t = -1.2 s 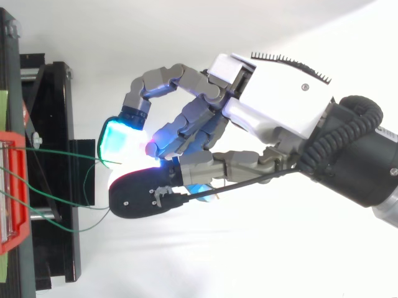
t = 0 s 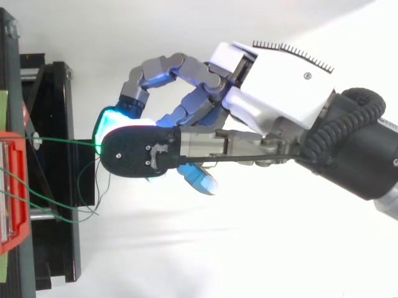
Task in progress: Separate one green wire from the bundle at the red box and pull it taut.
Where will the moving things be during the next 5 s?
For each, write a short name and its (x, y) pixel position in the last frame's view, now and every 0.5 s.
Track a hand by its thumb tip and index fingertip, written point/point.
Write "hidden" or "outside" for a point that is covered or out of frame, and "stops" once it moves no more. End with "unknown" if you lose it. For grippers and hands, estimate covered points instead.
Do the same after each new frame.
green wire: (63, 140) (62, 141) (62, 142) (62, 144) (62, 145) (63, 146) (63, 147) (64, 148) (65, 153) (66, 162) (67, 171)
five-fingered robot hand: (104, 150)/(108, 152) (100, 152)/(105, 148) (99, 153)/(106, 150) (101, 172)/(108, 151) (100, 172)/(110, 153) (103, 172)/(113, 154) (110, 173)/(117, 156) (117, 174)/(121, 157) (123, 178)/(124, 162) (128, 185)/(125, 171) (133, 194)/(126, 180)

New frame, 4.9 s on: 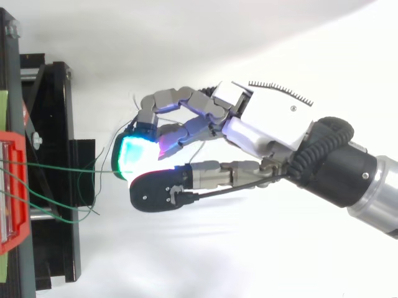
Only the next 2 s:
green wire: (67, 169) (66, 178) stops
five-fingered robot hand: (132, 191)/(127, 178) (134, 203)/(124, 188) stops

